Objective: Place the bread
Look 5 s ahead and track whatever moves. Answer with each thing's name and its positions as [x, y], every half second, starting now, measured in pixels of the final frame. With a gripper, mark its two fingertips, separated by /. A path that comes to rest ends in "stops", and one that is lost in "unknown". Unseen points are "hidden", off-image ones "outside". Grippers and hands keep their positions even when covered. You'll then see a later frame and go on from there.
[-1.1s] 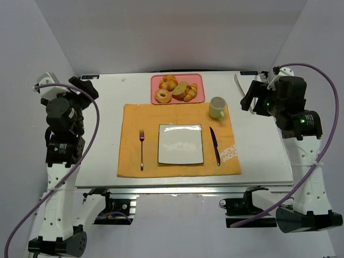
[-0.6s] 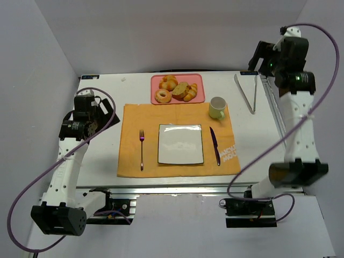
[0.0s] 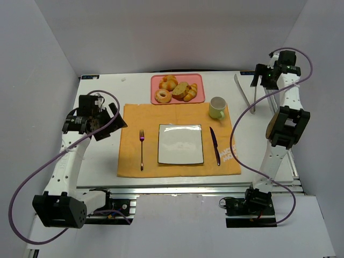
metal tongs: [248, 92] [248, 92] [248, 92] [248, 91] [245, 71] [205, 74] [195, 85] [194, 89] [194, 90] [199, 87] [203, 115]
slice of bread: [181, 90] [181, 90] [181, 90] [181, 90] [181, 90] [181, 90] [181, 90] [180, 91] [180, 90] [181, 84] [181, 112]
robot's left gripper: [110, 134]/[126, 125] [113, 139]/[129, 130] [112, 142]/[128, 133] [112, 144]/[128, 136] [113, 137]/[128, 128] [115, 132]/[130, 123] stops
robot's right gripper: [251, 86]/[266, 88] [246, 97]/[260, 98] [243, 99]/[256, 100] [246, 98]/[252, 98] [244, 76]/[251, 76] [204, 78]/[211, 78] [193, 88]/[199, 89] [193, 94]/[200, 94] [193, 96]/[195, 96] [197, 88]/[199, 88] [206, 133]/[209, 133]

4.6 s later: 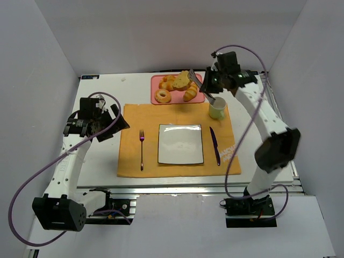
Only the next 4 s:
metal tongs: [202, 86] [203, 123] [204, 144] [206, 132] [221, 97] [241, 79] [244, 89] [245, 92] [245, 92]
slice of bread: [182, 81] [180, 121] [181, 145] stops
robot's left gripper: [113, 135]/[128, 126] [114, 134]/[129, 125] [115, 135]/[130, 126] [115, 135]/[130, 126] [116, 135]/[130, 126] [117, 136]/[132, 128] [116, 140]/[131, 131] [115, 131]/[130, 122] [109, 116]/[123, 105]
robot's right gripper: [200, 91]/[203, 91] [206, 141]/[209, 141] [205, 149]/[208, 149] [204, 147]/[211, 147] [217, 96]/[225, 96] [241, 87]/[248, 88] [242, 96]/[250, 98] [244, 88]/[259, 93] [238, 113]/[252, 120]

